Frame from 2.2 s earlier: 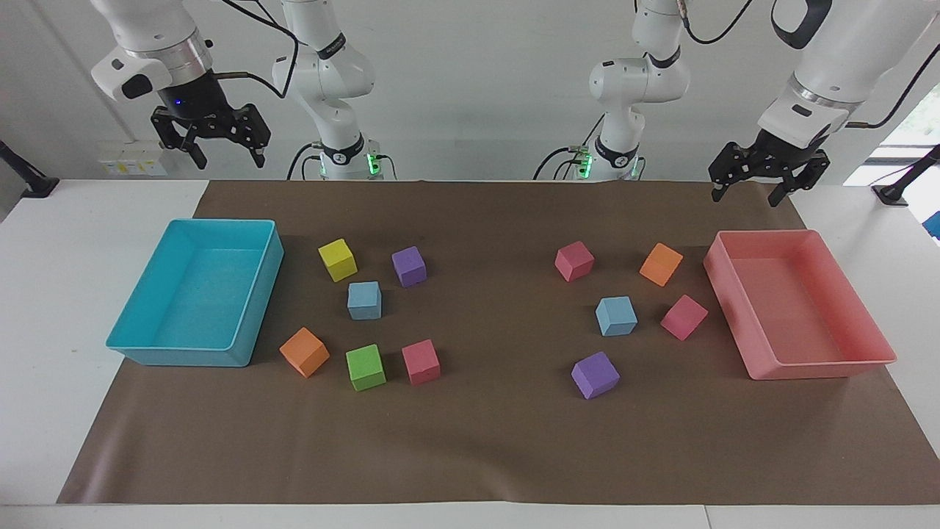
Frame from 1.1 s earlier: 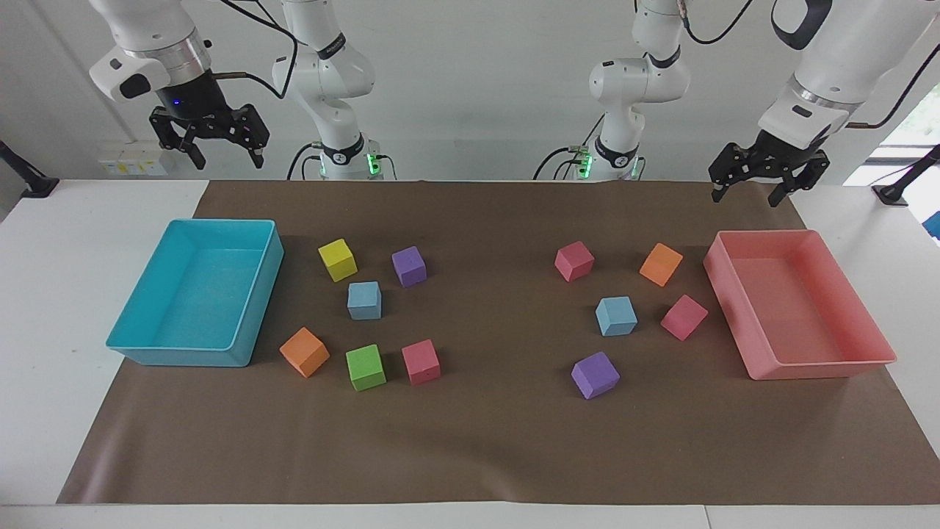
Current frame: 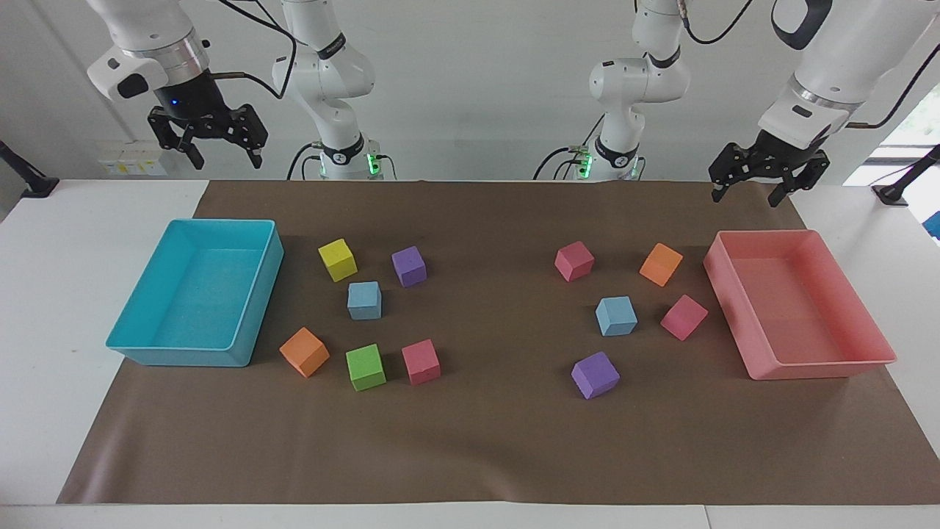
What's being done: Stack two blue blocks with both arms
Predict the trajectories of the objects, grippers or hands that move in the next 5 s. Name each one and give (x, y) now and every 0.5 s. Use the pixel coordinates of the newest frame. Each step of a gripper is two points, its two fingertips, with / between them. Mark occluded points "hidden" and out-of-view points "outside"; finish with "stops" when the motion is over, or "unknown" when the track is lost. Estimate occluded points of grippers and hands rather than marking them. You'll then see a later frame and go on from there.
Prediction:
robot's right gripper: (202, 165)/(256, 164) (202, 165)/(256, 164) (202, 165)/(256, 164) (202, 165)/(256, 164) (202, 165)/(256, 164) (202, 165)/(256, 164) (204, 163)/(258, 162) (209, 158)/(262, 157) (207, 165)/(261, 165) (260, 218)/(310, 213) (311, 275)/(357, 274)

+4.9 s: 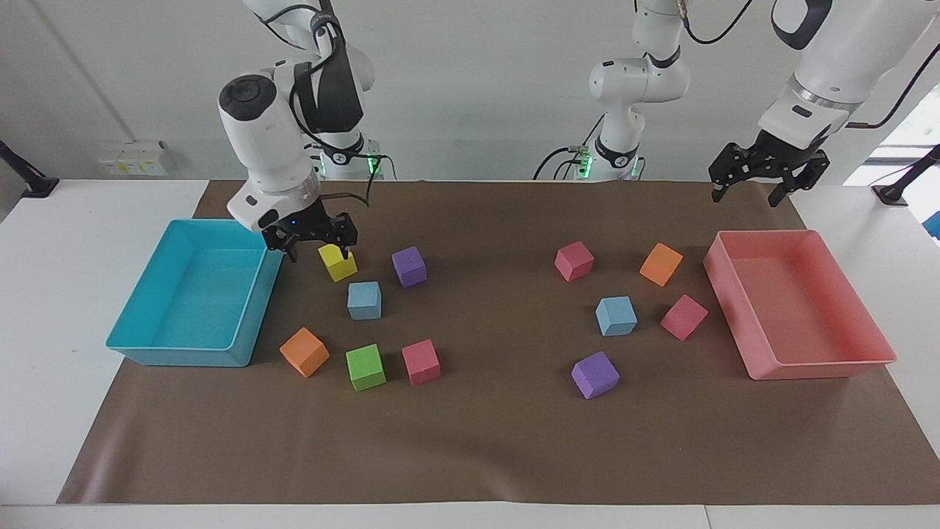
blue block: (364, 300) (364, 300) (364, 300) (364, 300) (362, 301) (362, 301) (362, 284) (398, 278) (455, 290) (498, 309) (506, 310)
robot's right gripper: (297, 259)/(344, 257) (337, 293)/(379, 292) (342, 297)/(381, 298) (344, 300)/(382, 301) (349, 302)/(378, 302) (351, 305)/(377, 305) (345, 282)/(373, 281) (384, 276)/(413, 274) (440, 290)/(468, 289) (485, 311)/(512, 312) (493, 312)/(519, 312)

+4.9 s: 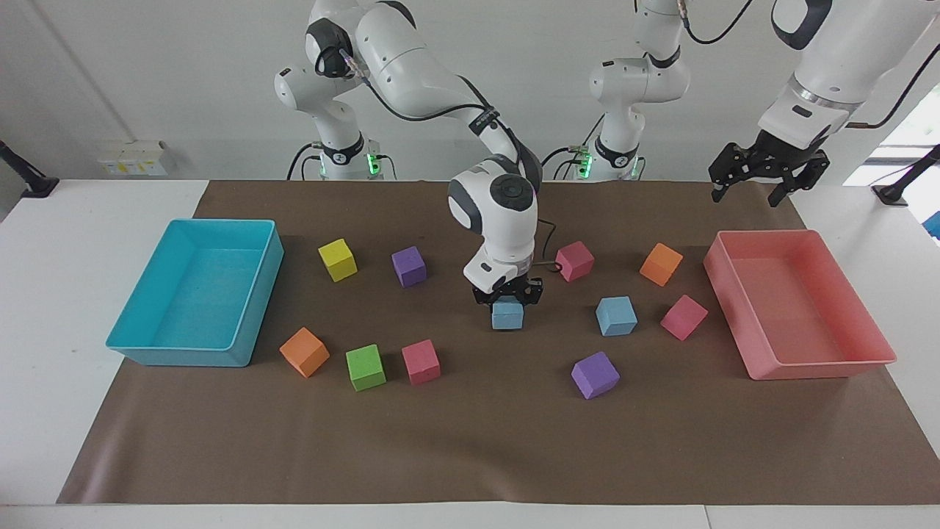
robot's left gripper: (720, 197)/(774, 200) (720, 197)/(774, 200) (720, 197)/(774, 200) (720, 197)/(774, 200) (720, 197)/(774, 200) (720, 197)/(774, 200) (720, 197)/(774, 200) (720, 197)/(774, 200) (717, 194)/(770, 197) (704, 199)/(756, 201) (647, 251)/(694, 252)
robot's right gripper: (493, 312)/(519, 312) (492, 311)/(517, 311) (490, 311)/(516, 312) (488, 311)/(517, 311) (482, 309)/(521, 309) (471, 299)/(514, 300) (455, 296)/(497, 289) (442, 309)/(475, 297) (454, 318)/(466, 312) (465, 318)/(465, 318) (471, 319)/(471, 319)

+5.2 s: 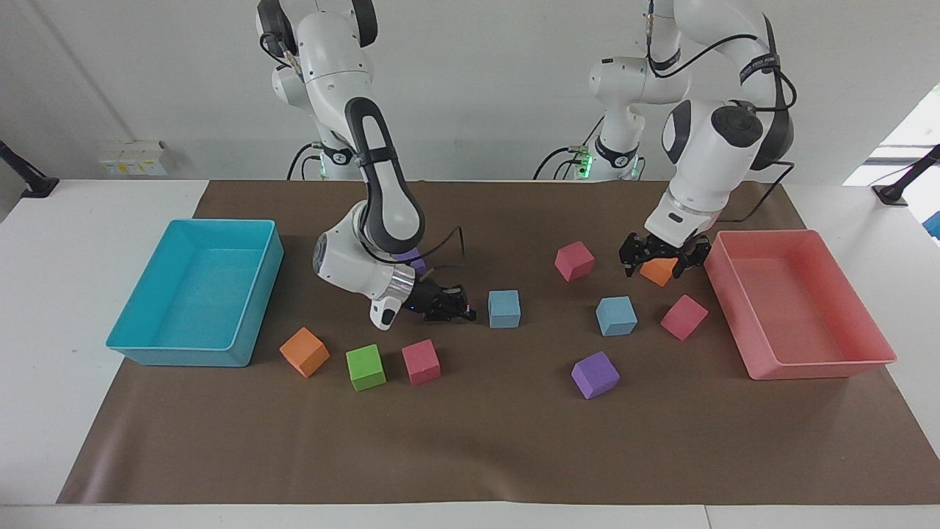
blue block: (615, 316) (615, 316) (615, 316) (618, 316) (615, 308) (580, 292) (527, 288) (505, 295) stops
robot's left gripper: (632, 274)/(675, 274) (612, 306)/(652, 304) (600, 313)/(638, 311) (607, 318)/(632, 316) (606, 315)/(630, 314) (570, 291)/(597, 292) (508, 286)/(534, 287) (491, 298)/(516, 298) stops

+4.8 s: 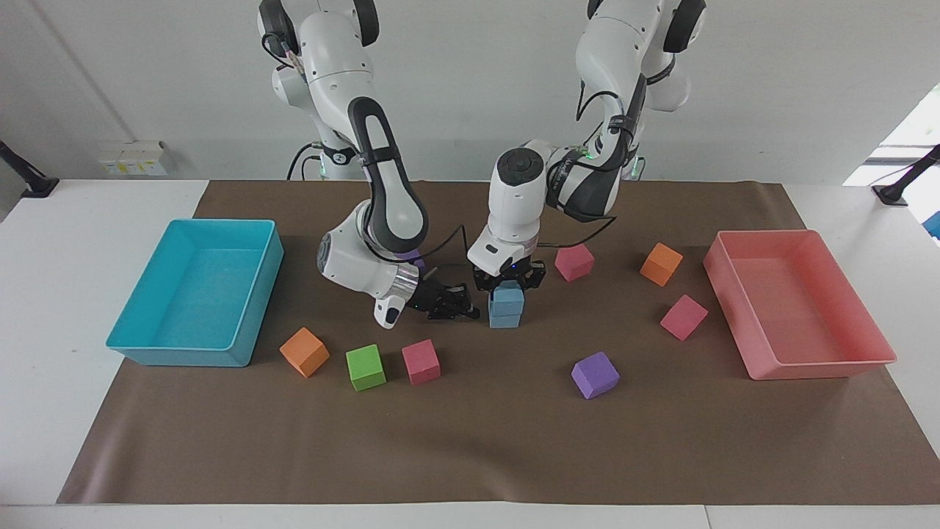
robot's left gripper: (495, 298)/(520, 296) (494, 297)/(519, 295) (493, 297)/(518, 295) (490, 296)/(522, 294) (486, 294)/(527, 292) (525, 268)/(570, 268) (637, 247)/(686, 251) (716, 200)/(770, 203) (732, 176)/(788, 178) (728, 177)/(783, 180) (724, 178)/(779, 181)
robot's right gripper: (477, 316)/(478, 316) (477, 316)/(478, 316) (477, 316)/(477, 316) (477, 316)/(477, 316) (476, 319)/(477, 319) (475, 320)/(476, 319) (444, 319)/(450, 317) (371, 312)/(408, 304) (295, 268)/(338, 263) (227, 222)/(273, 222) (191, 186)/(242, 190)

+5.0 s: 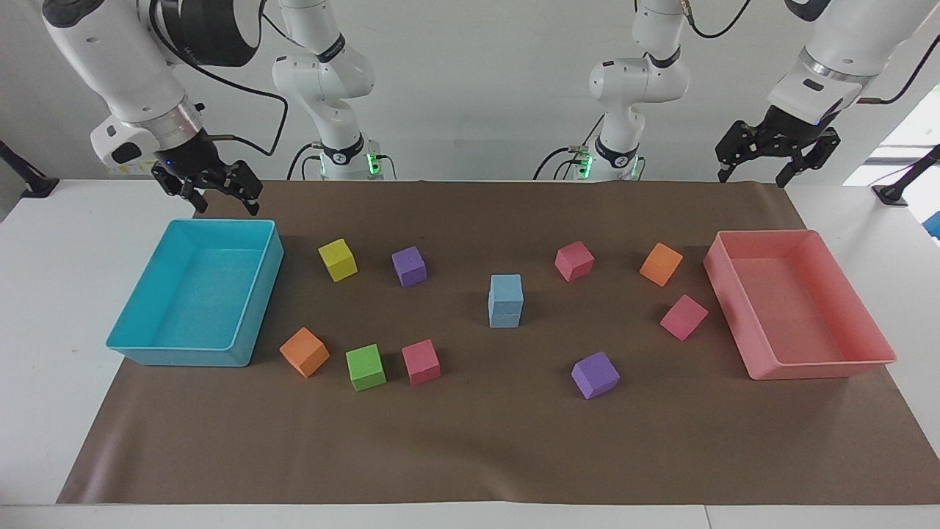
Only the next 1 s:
robot's right gripper: (191, 186)/(242, 189) (185, 167)/(238, 171) (192, 167)/(245, 170)

